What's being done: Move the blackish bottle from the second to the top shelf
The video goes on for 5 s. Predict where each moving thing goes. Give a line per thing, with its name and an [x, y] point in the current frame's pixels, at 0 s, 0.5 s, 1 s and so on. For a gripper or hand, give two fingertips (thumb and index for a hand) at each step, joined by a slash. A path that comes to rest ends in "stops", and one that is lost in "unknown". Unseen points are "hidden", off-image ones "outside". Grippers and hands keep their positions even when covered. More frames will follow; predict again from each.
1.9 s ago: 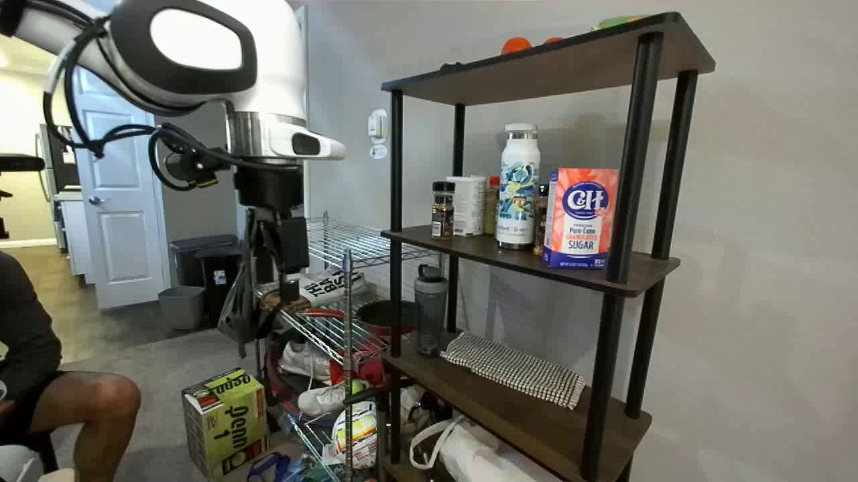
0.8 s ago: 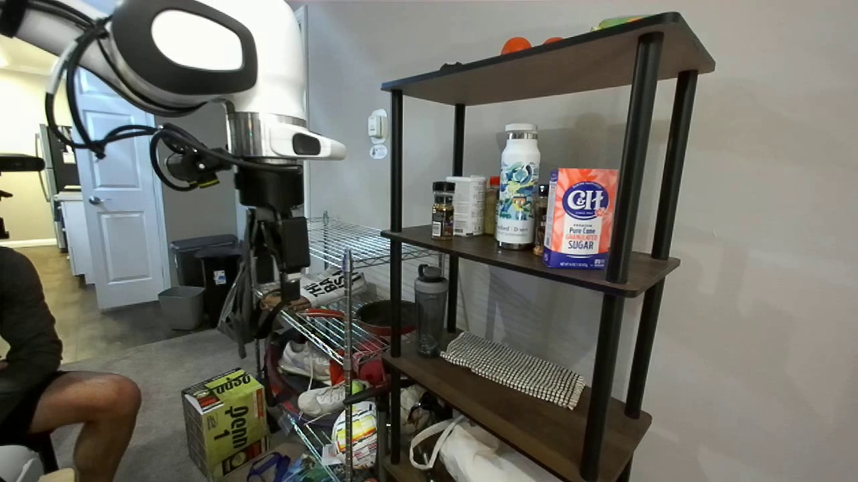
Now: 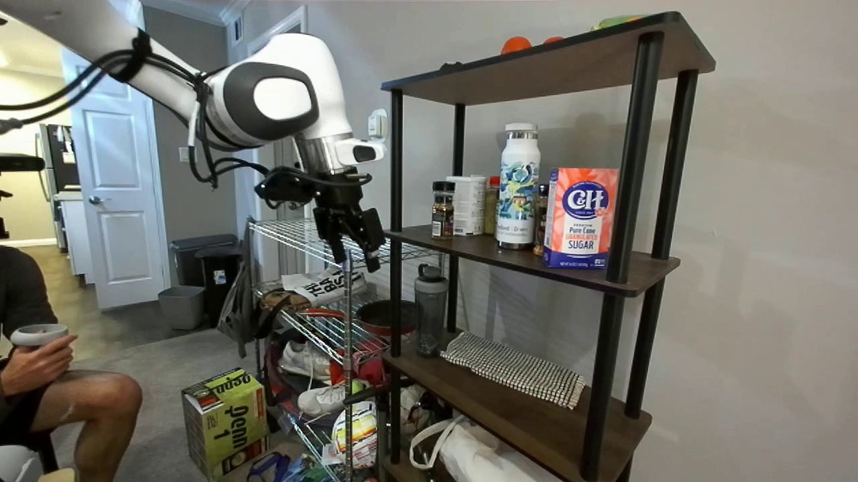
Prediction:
human hand: [37, 343]/[75, 337] [19, 334]/[60, 330] outside outside [4, 329]/[40, 339] [9, 329]/[43, 339] [9, 328]/[40, 339] [3, 333]/[29, 344] outside outside outside
gripper: [373, 271]/[343, 263] [409, 246]/[377, 246] [415, 241]/[384, 242] [419, 234]/[387, 236] [435, 222]/[404, 224] [451, 214]/[421, 215] [453, 212]/[424, 213] [455, 213]/[436, 214] [455, 213]/[438, 214] [452, 201]/[436, 202] [461, 197]/[444, 198]

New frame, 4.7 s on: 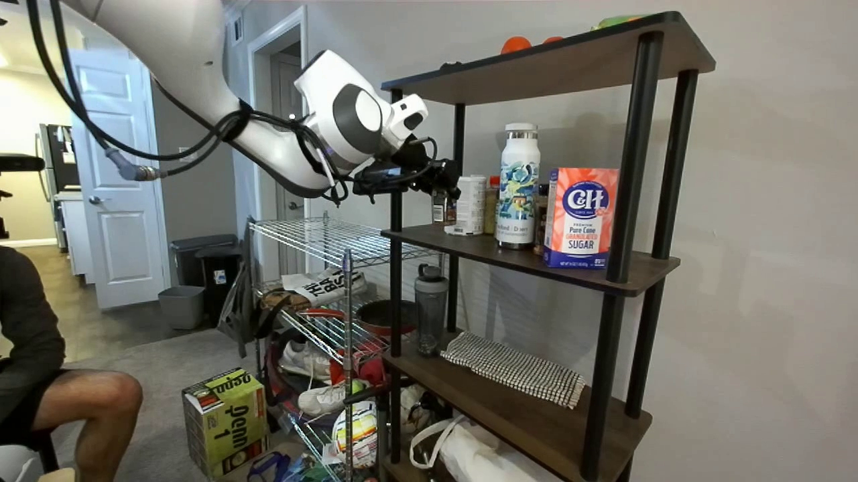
black-capped spice bottle: [444, 194] [446, 196] [445, 195] [427, 169] [398, 133] [400, 98] [397, 69] [391, 47] [391, 37] [395, 34] [401, 32]
gripper: [457, 197]/[440, 198] [462, 200]/[445, 201] [463, 201]/[447, 202] [442, 175]/[427, 177] [412, 137]/[398, 142] [409, 96]/[395, 105] [415, 58]/[403, 73] [402, 32]/[391, 49] [404, 32]/[393, 45] [406, 19]/[395, 30] [415, 30]/[405, 40]

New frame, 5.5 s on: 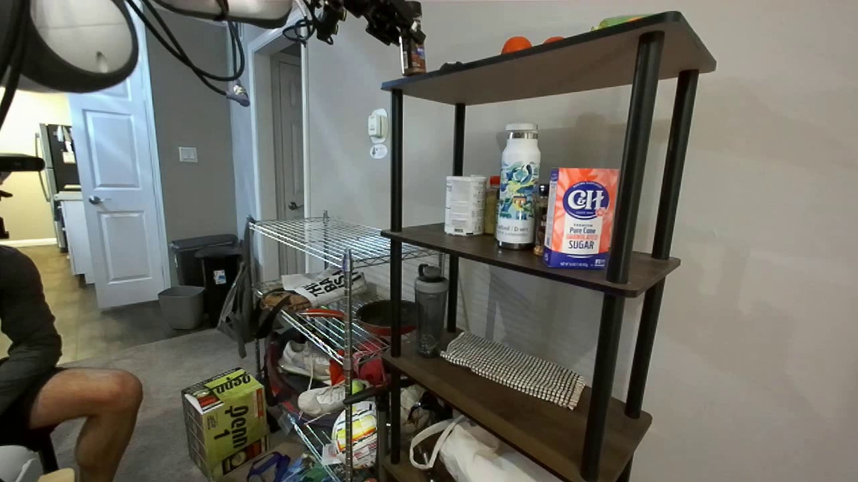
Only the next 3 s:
gripper: [424, 40]/[415, 49] [433, 44]/[423, 52] [439, 43]/[426, 53] [436, 38]/[420, 51] [414, 27]/[398, 41] [396, 10]/[383, 29] [381, 37]/[375, 52]

